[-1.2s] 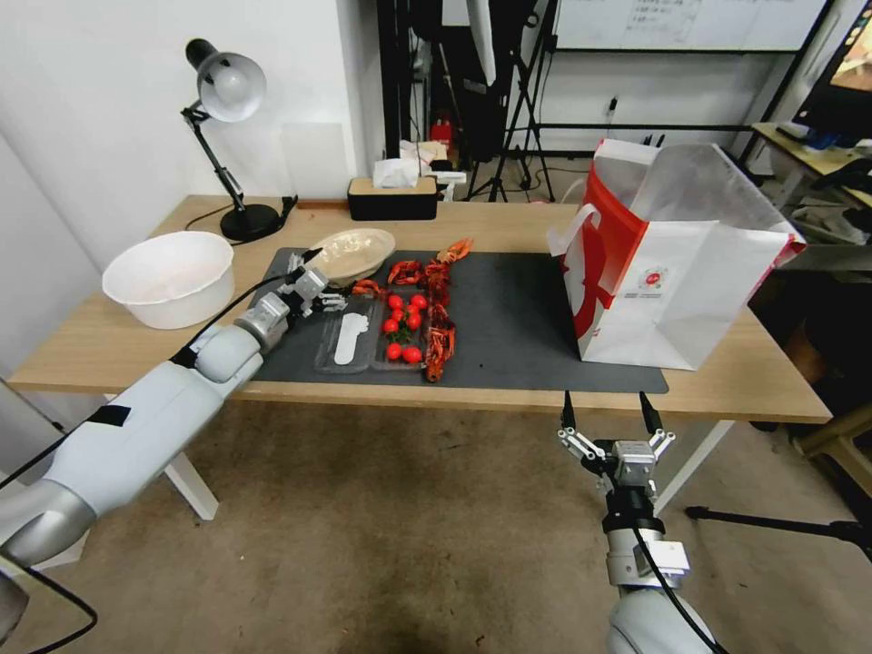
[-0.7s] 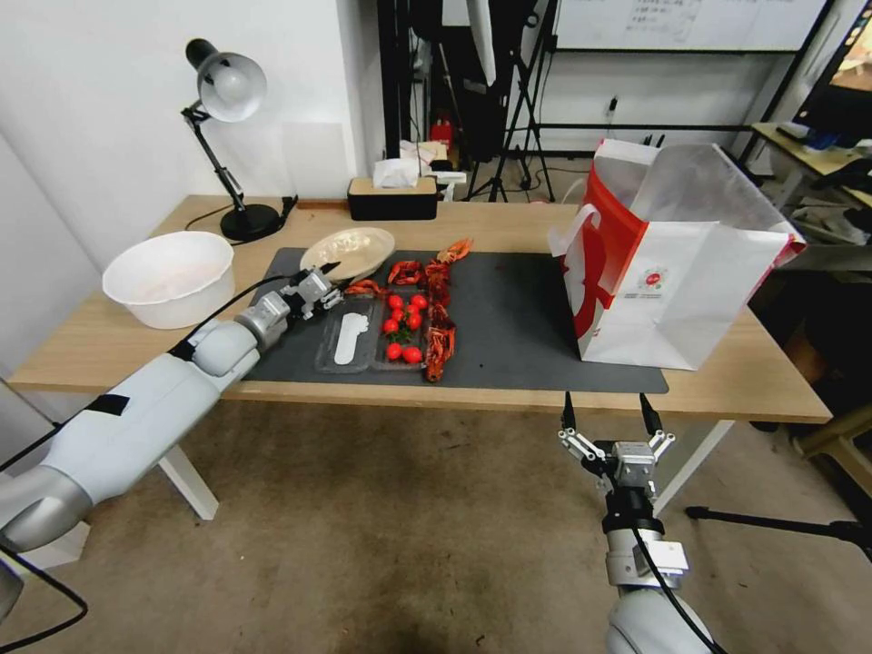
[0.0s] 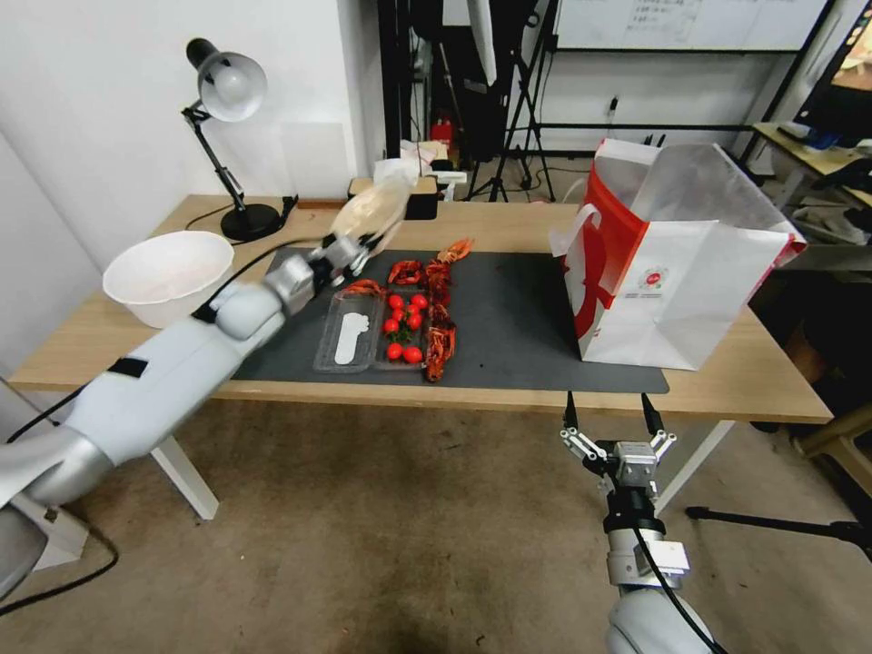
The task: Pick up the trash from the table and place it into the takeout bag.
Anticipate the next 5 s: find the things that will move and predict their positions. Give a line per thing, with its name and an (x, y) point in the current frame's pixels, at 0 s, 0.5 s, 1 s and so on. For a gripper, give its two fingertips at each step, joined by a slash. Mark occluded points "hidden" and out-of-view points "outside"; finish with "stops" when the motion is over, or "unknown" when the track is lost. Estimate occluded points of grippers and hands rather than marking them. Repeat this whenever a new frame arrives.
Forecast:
beige paper plate: (369, 218) (542, 113) (717, 84) (704, 137) hidden hidden hidden hidden hidden hidden hidden
robot's left gripper: (389, 226)/(390, 226) (547, 129)/(547, 129) (733, 95)/(733, 95) (715, 135)/(715, 135) (705, 141)/(735, 147) (585, 95)/(652, 102) (453, 141)/(510, 149) (354, 215)/(406, 224) (306, 241)/(360, 251) (255, 302)/(315, 313) (209, 367)/(274, 376)

